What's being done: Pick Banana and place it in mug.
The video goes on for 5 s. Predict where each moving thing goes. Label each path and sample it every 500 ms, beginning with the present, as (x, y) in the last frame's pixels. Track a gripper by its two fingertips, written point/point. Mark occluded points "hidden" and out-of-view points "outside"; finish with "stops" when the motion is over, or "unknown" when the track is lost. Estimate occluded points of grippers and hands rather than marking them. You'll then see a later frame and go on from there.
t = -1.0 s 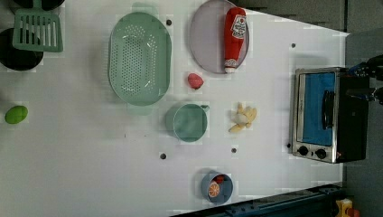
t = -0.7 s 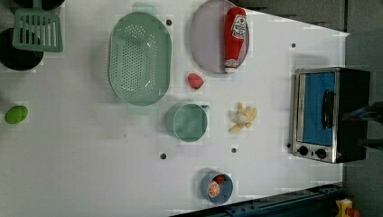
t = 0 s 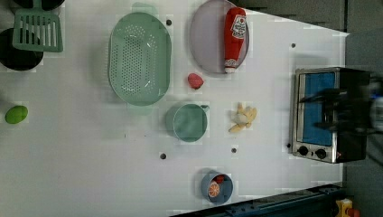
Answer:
peeled toy banana: (243, 118) (243, 118) (244, 118) (257, 116) (269, 115) (294, 115) (308, 112) (275, 116) (224, 132) (205, 124) (195, 128)
black two-finger robot gripper: (299, 101)/(312, 125) (255, 120)/(273, 133) (247, 103)/(263, 115) (256, 106)/(268, 115) (265, 110)/(274, 116) (287, 114)/(294, 119) (299, 113)/(307, 121) (265, 121)/(269, 128) (215, 135)/(224, 140) (198, 124)/(205, 129) (190, 127)/(199, 132)

